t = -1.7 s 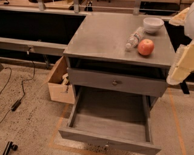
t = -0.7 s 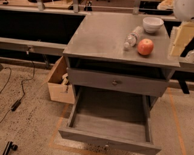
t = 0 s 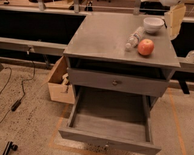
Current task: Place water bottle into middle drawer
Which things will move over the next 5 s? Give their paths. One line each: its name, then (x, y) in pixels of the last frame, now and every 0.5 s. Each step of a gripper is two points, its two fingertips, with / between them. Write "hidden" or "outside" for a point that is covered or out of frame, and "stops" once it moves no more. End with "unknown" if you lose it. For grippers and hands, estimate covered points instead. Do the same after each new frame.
robot gripper: (142, 1)/(171, 39) (145, 1)/(178, 37) (153, 0)/(188, 33) (145, 3)/(183, 33) (140, 8)/(179, 34) (138, 14)/(174, 34) (135, 19)/(170, 35) (132, 23)/(165, 37) (128, 27)/(160, 38) (127, 31)/(156, 40) (129, 36)/(145, 40)

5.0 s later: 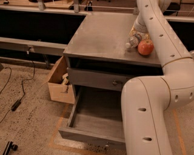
clear plastic water bottle: (135, 38) (134, 37) (130, 39) (127, 41) (126, 43) (121, 45) (116, 60) (112, 81) (111, 88) (113, 105) (112, 111)
robot gripper: (129, 36)/(145, 40) (128, 34)/(141, 38) (123, 36)/(136, 41) (119, 39)/(132, 44) (118, 41)/(132, 46) (113, 41)/(127, 48) (108, 55)/(123, 62) (104, 75)/(120, 83) (103, 83)/(119, 91) (106, 98)/(120, 106) (106, 103)/(119, 111)

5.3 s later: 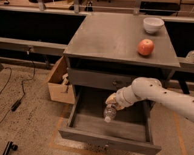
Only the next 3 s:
clear plastic water bottle: (111, 111) (110, 114) (110, 117) (112, 119) (112, 120) (113, 119) (114, 118)
robot gripper: (106, 103)/(117, 110) (106, 106)/(116, 113) (107, 110)/(117, 117) (109, 111)/(118, 118) (109, 111)/(120, 120) (107, 108)/(125, 121) (112, 105)/(127, 119)

